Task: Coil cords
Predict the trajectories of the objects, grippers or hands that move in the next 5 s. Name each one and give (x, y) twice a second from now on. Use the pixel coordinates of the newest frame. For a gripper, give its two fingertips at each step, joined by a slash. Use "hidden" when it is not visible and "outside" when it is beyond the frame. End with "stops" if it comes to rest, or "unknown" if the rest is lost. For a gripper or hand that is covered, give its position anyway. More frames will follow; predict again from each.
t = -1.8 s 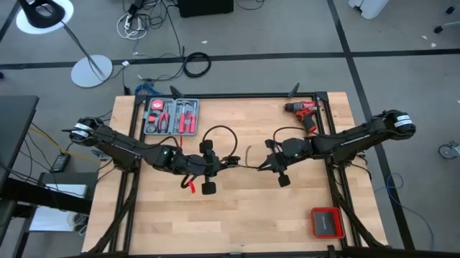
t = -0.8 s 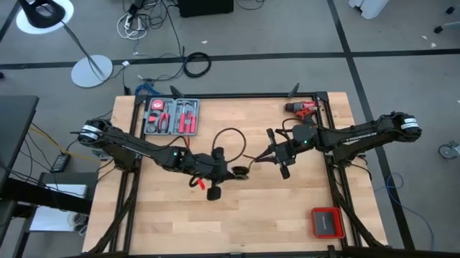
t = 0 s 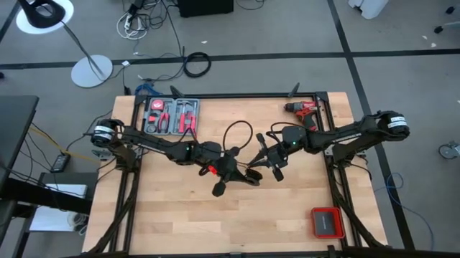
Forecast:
robot's left gripper: (247, 181)/(247, 181) (248, 181)/(248, 181) (251, 176)/(251, 176) (251, 177)/(251, 177) (252, 178)/(252, 178) (251, 176)/(251, 176) stops
robot's right gripper: (248, 166)/(248, 166) (245, 173)/(245, 172) (247, 176)/(246, 174) (251, 175)/(250, 173) (252, 177)/(251, 175) (255, 178)/(254, 177) (258, 178)/(257, 176) (257, 178)/(256, 176) (255, 177)/(254, 174) (252, 176)/(251, 174) (249, 177)/(249, 175)

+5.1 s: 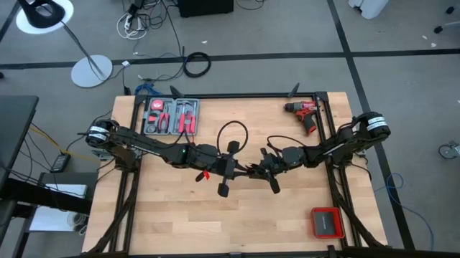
black cord: (253, 171) (252, 172) (252, 173) (250, 172) (248, 172) (248, 171) (255, 168) (258, 166) (262, 166) (263, 167) (254, 169)
robot's left gripper: (252, 174)/(252, 174) (252, 174)/(252, 174) (248, 174)/(248, 174) (243, 175)/(243, 175) (238, 178)/(238, 178) (241, 178)/(241, 178) (251, 174)/(251, 174) (254, 167)/(254, 167) (262, 171)/(262, 171) (262, 169)/(262, 169) (249, 172)/(249, 172)
robot's right gripper: (249, 177)/(249, 175) (250, 178)/(250, 178) (253, 182)/(253, 182) (255, 183)/(255, 183) (257, 178)/(257, 178) (260, 178)/(260, 178) (259, 178)/(259, 178) (256, 178)/(256, 178) (254, 177)/(254, 177) (257, 178)/(257, 178) (264, 182)/(264, 182)

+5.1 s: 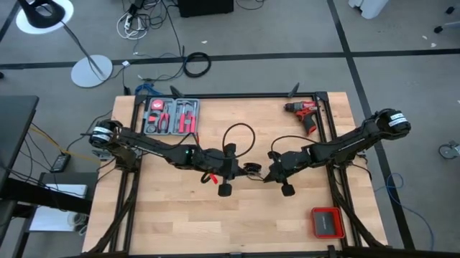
black cord: (252, 170) (248, 171) (244, 172) (249, 176) (255, 181) (257, 182) (259, 183) (260, 182) (260, 180) (259, 178) (257, 177)
robot's left gripper: (247, 174)/(247, 174) (241, 171)/(241, 171) (238, 177)/(238, 177) (243, 182)/(243, 182) (249, 187)/(249, 187) (251, 188)/(251, 188) (252, 187)/(252, 187) (255, 186)/(255, 186) (256, 183)/(256, 183) stops
robot's right gripper: (264, 182)/(264, 182) (266, 181)/(266, 181) (262, 172)/(262, 172) (259, 168)/(259, 168) (260, 172)/(259, 172) (251, 170)/(251, 170) (247, 176)/(247, 175) (247, 177)/(247, 176) (248, 180)/(247, 178) (248, 179)/(247, 179) (254, 181)/(254, 181)

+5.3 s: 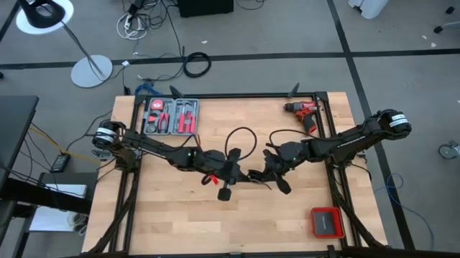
robot's right gripper: (258, 182)/(258, 182) (257, 181)/(257, 180) (258, 181)/(258, 179) (260, 179)/(259, 178) (261, 182)/(261, 180) (260, 178)/(260, 177) (259, 176)/(258, 175) stops

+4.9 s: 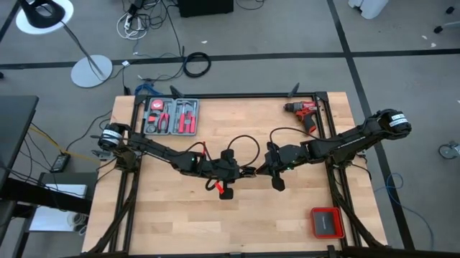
black cord: (248, 172) (248, 172) (247, 175) (247, 178) (249, 182) (255, 188) (260, 191) (265, 189) (266, 187) stops
robot's left gripper: (244, 177)/(244, 177) (244, 177)/(244, 177) (242, 178)/(242, 178) (240, 179)/(240, 179) (243, 192)/(243, 192) (250, 196)/(250, 196) (254, 196)/(254, 196) (258, 194)/(258, 194) (261, 192)/(261, 192) stops
robot's right gripper: (257, 173)/(257, 172) (257, 173)/(257, 171) (258, 171)/(258, 169) (259, 168)/(258, 167) (255, 164)/(255, 162) (251, 169)/(250, 164) (252, 165)/(251, 160) (252, 163)/(251, 157) (253, 161)/(252, 155) (253, 165)/(252, 159) (251, 166)/(250, 160)

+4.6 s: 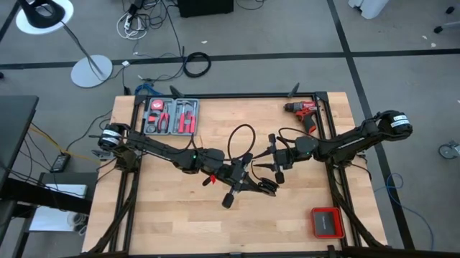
black cord: (267, 186) (267, 184) (267, 184) (266, 184) (262, 181) (256, 177) (250, 174) (247, 173) (250, 175) stops
robot's left gripper: (262, 191)/(262, 191) (262, 189)/(262, 189) (262, 189)/(262, 189) (262, 189)/(262, 189) (258, 182)/(258, 182) (253, 176)/(253, 176) (247, 176)/(247, 176) (241, 179)/(241, 179) (246, 180)/(246, 180) stops
robot's right gripper: (253, 165)/(252, 159) (251, 167)/(250, 161) (250, 165)/(250, 162) (253, 172)/(253, 172) (263, 183)/(263, 183) (265, 181)/(264, 181) (263, 178)/(263, 178) (260, 174)/(260, 173) (258, 172)/(258, 171) (259, 168)/(259, 167) (259, 168)/(258, 166)

